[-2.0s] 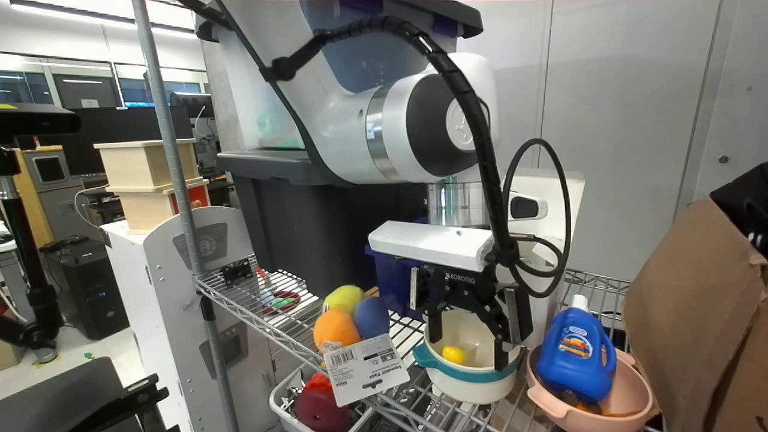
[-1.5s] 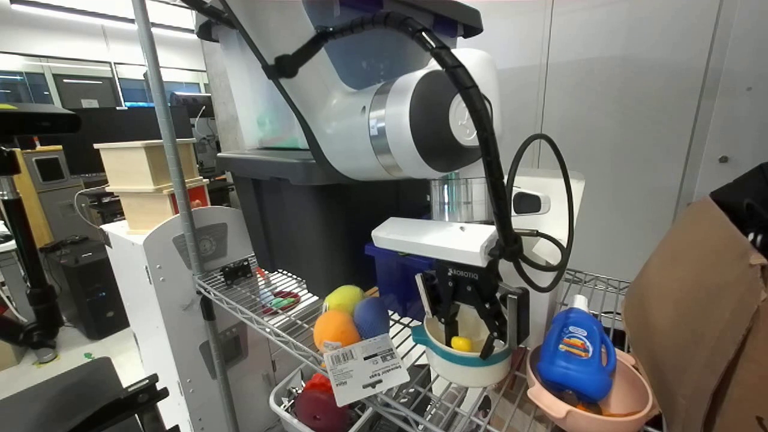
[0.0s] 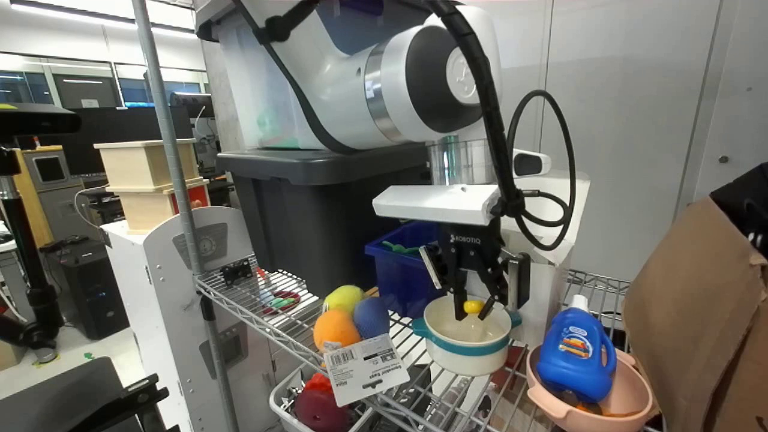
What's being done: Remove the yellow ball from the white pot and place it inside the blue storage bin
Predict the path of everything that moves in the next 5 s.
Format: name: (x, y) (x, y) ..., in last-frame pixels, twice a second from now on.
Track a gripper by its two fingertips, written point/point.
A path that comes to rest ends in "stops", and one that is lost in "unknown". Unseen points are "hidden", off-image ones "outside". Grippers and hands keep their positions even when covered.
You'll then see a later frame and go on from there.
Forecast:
small yellow ball: (473, 307) (478, 273) (465, 249) (451, 224) (435, 222) (426, 236) (422, 252) hidden hidden hidden hidden
gripper: (486, 326)/(464, 319) (493, 290)/(470, 284) (489, 272)/(466, 267) (466, 236)/(445, 233) (445, 237)/(426, 234) (437, 241)/(417, 239) (448, 239)/(402, 233) (452, 236)/(399, 230) (476, 247)/(417, 240) (497, 272)/(423, 261) (470, 263)/(393, 254)

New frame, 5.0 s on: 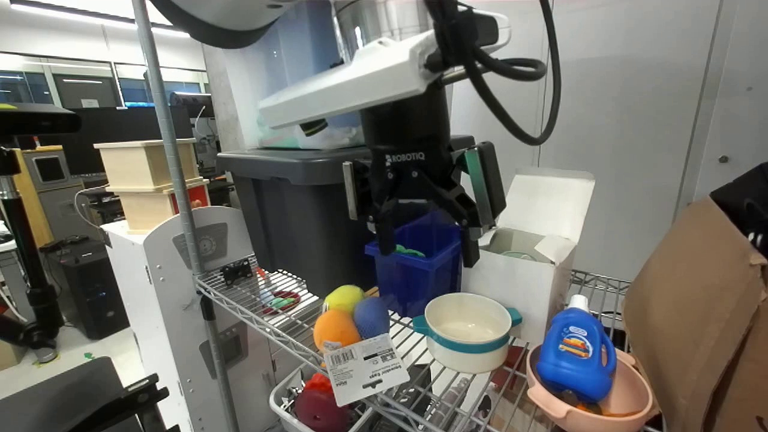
gripper: (470, 263)/(393, 254) (402, 253)/(330, 249) (376, 245)/(304, 246) (355, 241)/(282, 244) (320, 273)/(248, 266) (278, 289)/(207, 275) (241, 290)/(172, 277) stops

